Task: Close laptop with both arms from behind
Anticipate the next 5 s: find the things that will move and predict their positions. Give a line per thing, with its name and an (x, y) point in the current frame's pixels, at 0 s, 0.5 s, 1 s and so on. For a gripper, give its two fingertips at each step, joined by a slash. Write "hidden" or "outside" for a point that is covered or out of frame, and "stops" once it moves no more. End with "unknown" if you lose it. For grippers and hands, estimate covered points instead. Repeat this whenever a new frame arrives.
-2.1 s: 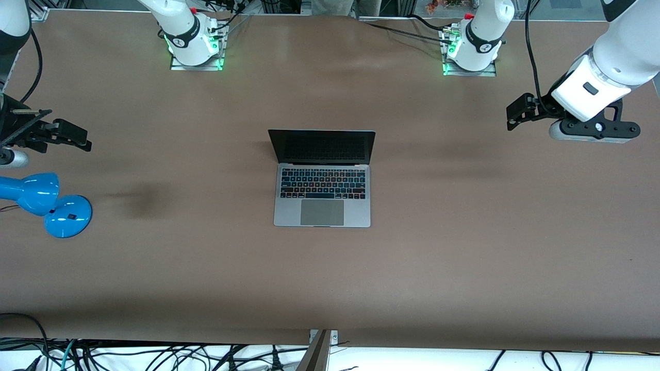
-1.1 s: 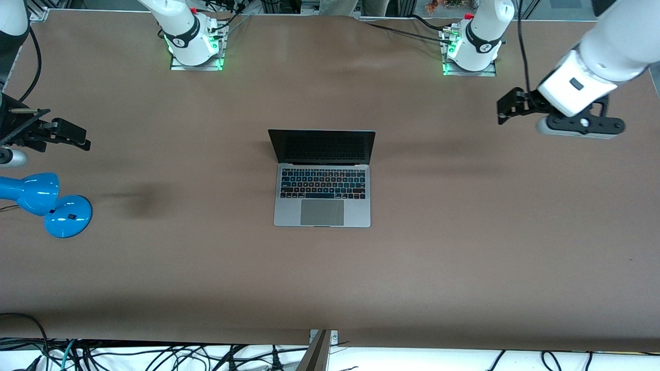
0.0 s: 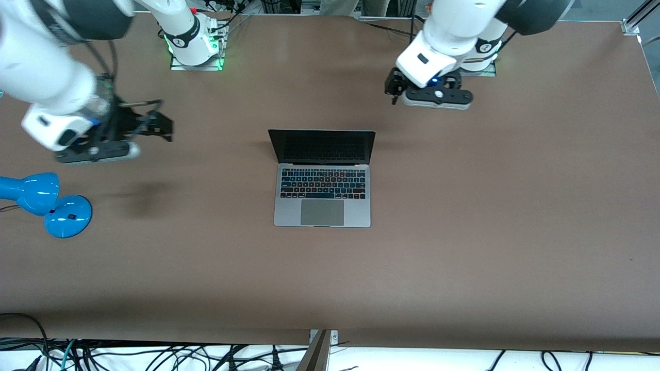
silver laptop: (322, 178) (322, 178) (322, 178) (322, 178) (322, 178) (322, 181) (322, 184) (322, 188) (322, 193) stops
robot's left gripper: (394, 102)/(430, 104) (378, 97)/(411, 100) (362, 98)/(393, 98) (363, 106)/(375, 105) (360, 116)/(360, 116) (358, 129)/(358, 128) (355, 135)/(355, 135) (356, 149)/(357, 149) (358, 158)/(358, 158) (361, 165)/(361, 165) (362, 174)/(362, 174)
robot's right gripper: (132, 143)/(171, 139) (211, 129)/(247, 128) (248, 132)/(280, 131) (283, 127)/(297, 128) (298, 124)/(303, 124) (303, 125)/(306, 125) (304, 136)/(308, 136) (304, 145)/(307, 145) (302, 158)/(305, 158) (302, 166)/(304, 166) (301, 177)/(303, 176)

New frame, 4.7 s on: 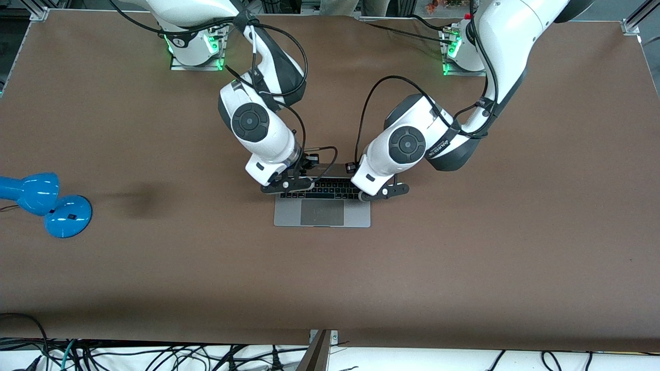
robot's left gripper: (361, 169)/(362, 169) (361, 179)/(361, 179) (360, 188)/(360, 188) (360, 191)/(360, 191) (358, 193)/(359, 193) (358, 198)/(358, 198) (357, 200)/(357, 200) (357, 202)/(357, 201) (357, 202)/(357, 202) (350, 205)/(366, 201) (355, 194)/(384, 190)
robot's right gripper: (302, 172)/(304, 171) (301, 180)/(303, 180) (300, 191)/(302, 191) (300, 199)/(302, 199) (299, 205)/(301, 204) (299, 210)/(300, 209) (296, 215)/(298, 215) (294, 222)/(295, 221) (293, 223)/(298, 221) (271, 217)/(296, 210) (219, 197)/(253, 194)

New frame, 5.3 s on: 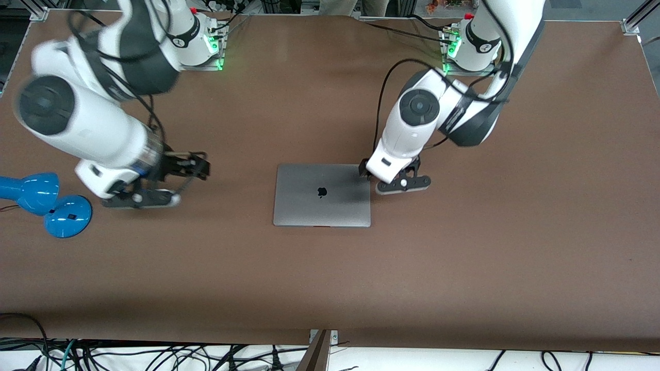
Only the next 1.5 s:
robot's left gripper: (368, 179)/(399, 175) (396, 156)/(430, 154) (449, 139)/(488, 140) (479, 137)/(519, 139)
robot's right gripper: (166, 179)/(204, 178) (91, 146)/(131, 150) (53, 133)/(96, 135) (36, 133)/(81, 133)

